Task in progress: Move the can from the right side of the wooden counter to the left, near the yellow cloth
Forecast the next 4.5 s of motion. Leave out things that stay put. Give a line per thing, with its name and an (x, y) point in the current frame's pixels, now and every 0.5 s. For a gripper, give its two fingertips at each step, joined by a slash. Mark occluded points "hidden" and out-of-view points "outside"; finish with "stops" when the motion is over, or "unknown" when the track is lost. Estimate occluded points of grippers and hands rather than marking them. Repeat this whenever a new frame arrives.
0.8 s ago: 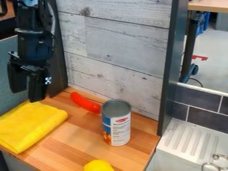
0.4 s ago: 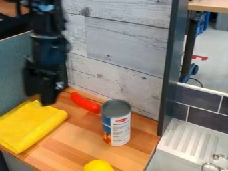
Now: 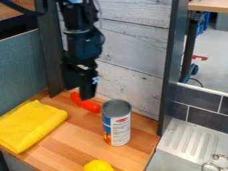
blue and white can: (116, 123) (116, 123) (116, 123) (116, 123) (116, 123) (116, 123) (116, 123) (101, 129) (74, 135) (52, 140)
black robot gripper: (71, 88)/(87, 99) (106, 86)/(121, 97) (119, 90)/(132, 101) (125, 94)/(139, 106) (129, 97)/(142, 109) (129, 100)/(143, 111) (128, 103)/(141, 114) (111, 113)/(123, 126) (82, 116)/(96, 128) (60, 119)/(74, 130)

